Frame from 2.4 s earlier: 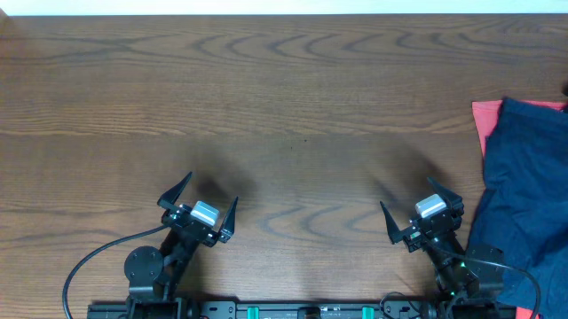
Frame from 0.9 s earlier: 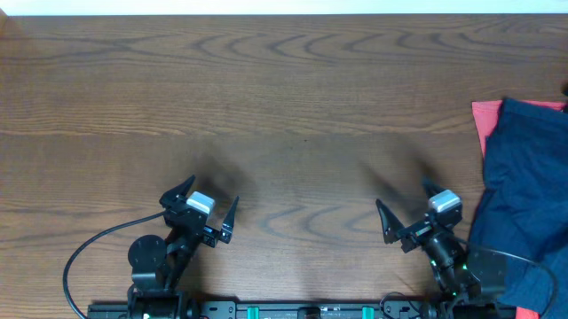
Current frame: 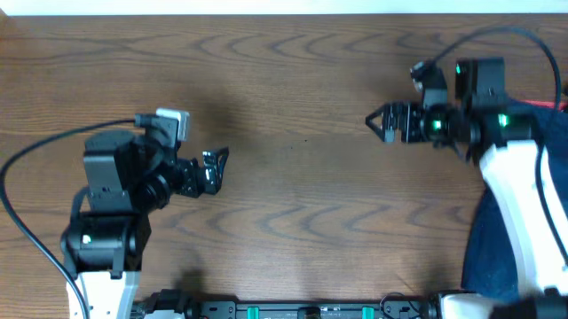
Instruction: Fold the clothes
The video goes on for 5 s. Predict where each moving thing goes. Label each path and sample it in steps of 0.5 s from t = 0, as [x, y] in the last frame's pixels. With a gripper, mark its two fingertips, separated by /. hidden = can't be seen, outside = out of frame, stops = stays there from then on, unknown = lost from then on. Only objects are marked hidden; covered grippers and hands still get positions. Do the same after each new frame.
navy blue shorts: [531, 206] [531, 206] [531, 206] [531, 206] [531, 206] [531, 209] [495, 186] [395, 169] [364, 164] [351, 159] [304, 163]
robot's left gripper: [183, 139]/[228, 150] [199, 148]/[239, 158] [200, 148]/[240, 158] [200, 150]/[240, 160] [200, 150]/[240, 160] [200, 150]/[240, 160] [200, 150]/[240, 159] [199, 152]/[239, 160] [205, 159]/[244, 164] [224, 169]/[257, 171] [186, 174]/[225, 174]
robot's right gripper: [369, 118]/[405, 118] [487, 101]/[525, 121] [485, 134]/[514, 149] [493, 155]/[516, 163] [470, 156]/[499, 168] [499, 172]/[499, 172] [460, 128]/[460, 128] [306, 125]/[312, 123] [337, 113]/[349, 113] [347, 118]/[347, 118] [258, 151]/[258, 151]

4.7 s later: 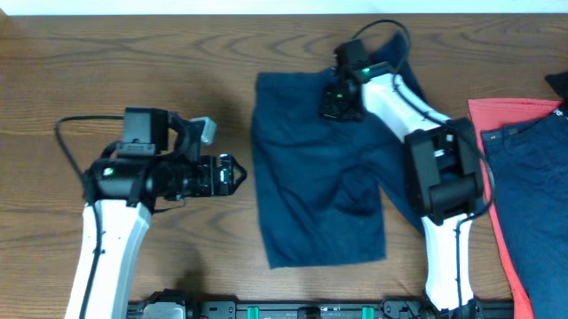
navy blue shorts: [344, 156] [304, 170] [305, 186] [305, 190] [308, 190] [343, 140] [349, 138] [349, 138] [307, 151] [278, 161] [277, 161]
robot's left gripper: [211, 174]/[245, 174] [173, 174]/[213, 173] [192, 175]/[224, 173] [213, 180]/[235, 178] [214, 182]/[231, 180] [213, 182]/[229, 180] [235, 153]/[241, 153] [260, 122]/[260, 122] [204, 153]/[205, 152] [177, 175]/[177, 175] [174, 173]/[175, 173]
robot's right gripper: [321, 116]/[321, 116] [251, 182]/[251, 182] [329, 121]/[346, 119] [340, 142]/[361, 137] [365, 147]/[365, 147] [402, 60]/[437, 53] [377, 110]/[395, 109] [363, 122]/[377, 123] [387, 102]/[408, 105] [371, 125]/[395, 125] [383, 115]/[383, 115]

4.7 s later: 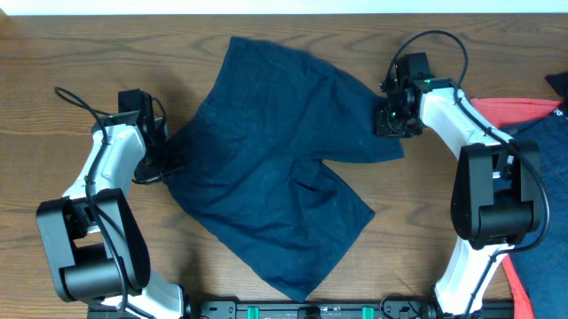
navy blue shorts: [276, 162] [278, 160] [293, 156] [293, 156] [310, 158] [332, 159] [351, 159] [341, 165] [326, 175] [326, 175] [317, 177]
robot's left gripper: [174, 172]/[175, 172] [174, 173]/[175, 173] [171, 177]/[178, 175] [170, 177]/[182, 173] [169, 177]/[184, 172] [177, 172]/[192, 167] [236, 172]/[253, 173] [216, 207]/[216, 207] [177, 210]/[178, 209] [215, 199]/[234, 197] [229, 206]/[230, 206]
robot's right gripper: [374, 129]/[385, 130] [402, 90]/[402, 90] [418, 84]/[445, 92] [375, 181]/[398, 186] [369, 208]/[370, 209] [439, 168]/[456, 173] [420, 144]/[440, 150] [418, 133]/[437, 139] [388, 104]/[405, 106] [386, 119]/[408, 124] [394, 120]/[416, 126]

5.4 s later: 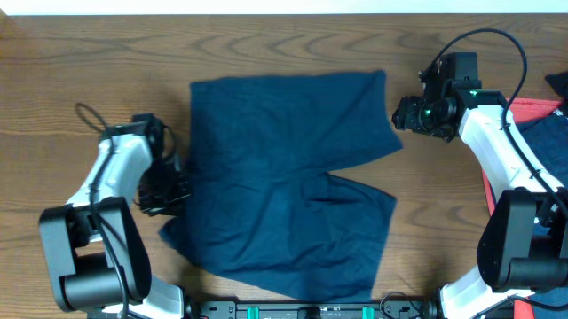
navy blue shorts: [283, 185] [269, 183] [269, 183] [273, 184] [280, 184] [280, 184] [280, 184] [280, 181] [281, 178] stops
robot's left gripper: [182, 212]/[183, 211] [163, 216]/[176, 211] [170, 212]/[183, 207] [182, 181]/[195, 177] [203, 203]/[215, 201] stops
robot's right gripper: [394, 116]/[417, 121] [383, 123]/[403, 126] [373, 132]/[385, 134] [393, 135]/[393, 135] [402, 123]/[421, 127] [388, 86]/[401, 92] [376, 65]/[388, 72] [364, 69]/[364, 69] [385, 35]/[387, 36] [392, 72]/[410, 80] [386, 125]/[400, 129]

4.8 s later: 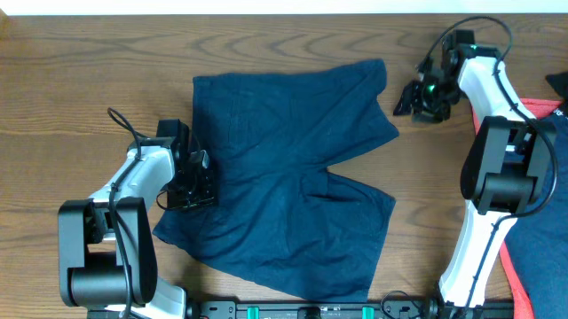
navy blue shorts: [282, 180] [288, 181] [294, 183] [298, 184] [298, 184] [298, 184] [295, 179] [293, 175] [293, 174] [296, 171] [302, 166]
robot's left gripper: [204, 206]/[217, 203] [204, 205]/[217, 203] [205, 200]/[217, 197] [198, 191]/[214, 189] [173, 214]/[196, 207] [174, 215]/[197, 207] [176, 215]/[198, 207] [174, 216]/[198, 207] [161, 221]/[190, 211] [190, 222]/[191, 221] [194, 220]/[195, 220]
robot's right gripper: [395, 114]/[411, 120] [381, 134]/[381, 134] [426, 115]/[430, 115] [409, 114]/[428, 118] [346, 141]/[354, 141] [358, 133]/[358, 133] [334, 91]/[334, 91] [332, 57]/[333, 58] [402, 59]/[413, 63] [407, 133]/[421, 138] [391, 223]/[410, 231]

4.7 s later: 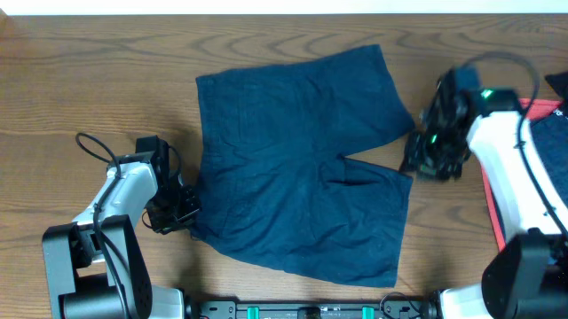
navy blue shorts: [299, 168] [303, 164] [307, 161] [309, 153] [309, 144] [309, 137] [308, 131] [306, 124] [358, 146] [364, 148] [364, 148]
robot's left gripper: [192, 223]/[193, 223] [197, 214]/[198, 214] [202, 208]/[202, 208] [203, 205]/[203, 205] [207, 196]/[208, 196] [207, 196]/[208, 196] [207, 196]/[208, 196] [208, 200]/[209, 199] [200, 238]/[201, 238] [226, 225]/[232, 223] [297, 243]/[312, 241]
robot's right gripper: [400, 172]/[415, 177] [389, 232]/[406, 240] [392, 231]/[393, 232] [386, 189]/[386, 189] [407, 186]/[420, 196] [397, 239]/[410, 249] [390, 239]/[390, 239] [423, 187]/[423, 187] [484, 168]/[484, 168] stops

